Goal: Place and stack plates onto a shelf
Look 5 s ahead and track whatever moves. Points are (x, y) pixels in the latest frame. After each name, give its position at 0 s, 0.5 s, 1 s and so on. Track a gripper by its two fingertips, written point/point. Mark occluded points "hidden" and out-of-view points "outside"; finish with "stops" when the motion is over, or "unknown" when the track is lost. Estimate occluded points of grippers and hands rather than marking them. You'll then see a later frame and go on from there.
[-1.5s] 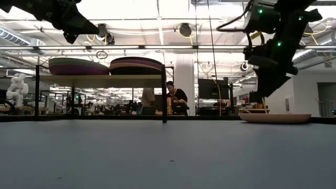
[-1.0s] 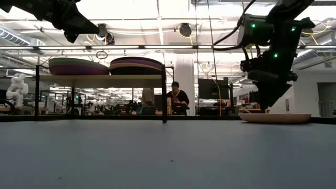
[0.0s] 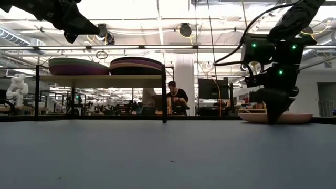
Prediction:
pink plate: (276, 118) (275, 118) (274, 117) (265, 111) (253, 102) (240, 90) (228, 76) (216, 64) (204, 57) stops
robot's left gripper: (99, 32)/(99, 32) (99, 32)/(99, 32) (99, 32)/(99, 32) (101, 38)/(101, 37) (106, 37)/(106, 37) (106, 38)/(106, 35) (108, 33)/(108, 31) (119, 25)/(115, 21) (133, 20)/(122, 18) (139, 27)/(128, 27) (151, 43)/(142, 44)
robot's right gripper: (279, 127)/(282, 124) (278, 125)/(278, 125) (267, 120)/(267, 120) (254, 116)/(254, 116) (244, 97)/(244, 97) (239, 76)/(239, 76) (236, 53)/(236, 53) (236, 44)/(236, 44) (238, 31)/(238, 31) (238, 35)/(238, 36) (238, 35)/(238, 35)

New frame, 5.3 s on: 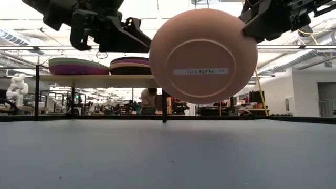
pink plate: (203, 56) (203, 55) (197, 50) (192, 46) (184, 39) (165, 25) (147, 10) (123, 12) (97, 18) (79, 30) (70, 44)
robot's left gripper: (155, 46)/(145, 49) (152, 47)/(144, 50) (153, 40)/(146, 42) (152, 35)/(147, 36) (148, 29)/(145, 29) (144, 27)/(144, 28) (132, 1)/(132, 1) outside (106, 6)/(106, 6) (88, 15)/(88, 15) (85, 37)/(85, 37)
robot's right gripper: (243, 31)/(242, 32) (242, 30)/(242, 30) (242, 28)/(241, 28) (238, 24)/(238, 24) outside/(210, 4) outside (218, 12)/(218, 21) (221, 23)/(220, 30) stops

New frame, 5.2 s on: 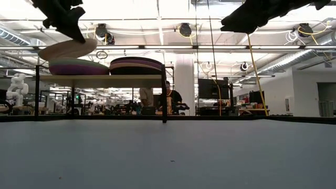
pink plate: (68, 50) (70, 50) (72, 50) (86, 48) (83, 58) (81, 60) (80, 59) (78, 61) stops
robot's left gripper: (84, 41)/(85, 41) (86, 43)/(86, 43) (86, 43)/(86, 43) (98, 37)/(98, 37) (97, 55)/(97, 55) (92, 54)/(93, 54) (89, 57)/(89, 57) (88, 56)/(89, 57) (94, 50)/(96, 51) (98, 24)/(98, 21) (103, 16)/(102, 14)
robot's right gripper: (222, 22)/(220, 29) (222, 22)/(220, 29) (222, 21)/(220, 28) (222, 20)/(220, 27) (221, 18)/(219, 25) (221, 18)/(219, 25) (221, 18)/(219, 25) (221, 18)/(219, 25) (221, 18)/(219, 25) (222, 17)/(219, 22) (219, 14)/(219, 15)

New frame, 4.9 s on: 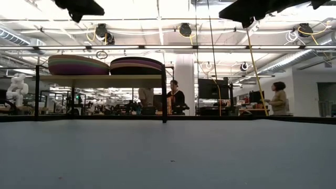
robot's left gripper: (103, 12)/(102, 10) (99, 15)/(99, 14) (91, 22)/(91, 22) (79, 27)/(79, 27) (73, 36)/(73, 36) (72, 45)/(72, 45) (72, 48)/(72, 48) (70, 46)/(70, 46) (72, 48)/(72, 48) (75, 51)/(75, 51) (75, 51)/(75, 51)
robot's right gripper: (219, 14)/(218, 15) (219, 14)/(219, 14) (222, 14)/(222, 14) (235, 30)/(235, 30) (247, 46)/(247, 46) (255, 48)/(255, 48) (259, 49)/(259, 49) (259, 57)/(259, 57) (262, 57)/(262, 57) (265, 55)/(265, 55) (267, 54)/(267, 54)

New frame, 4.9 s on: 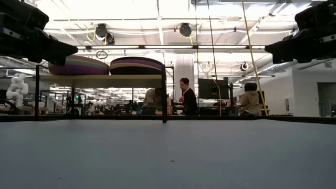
robot's left gripper: (75, 51)/(75, 51) (75, 51)/(75, 51) (75, 51)/(75, 51) (75, 51)/(75, 51) (75, 51)/(75, 51) (75, 51)/(75, 51) (72, 48)/(72, 48) (73, 39)/(73, 38) (71, 39)/(71, 39) (68, 38)/(68, 38) (68, 38)/(68, 38)
robot's right gripper: (267, 55)/(267, 55) (270, 51)/(270, 51) (273, 50)/(273, 50) (273, 55)/(273, 55) (277, 48)/(277, 48) (274, 49)/(274, 49) stops

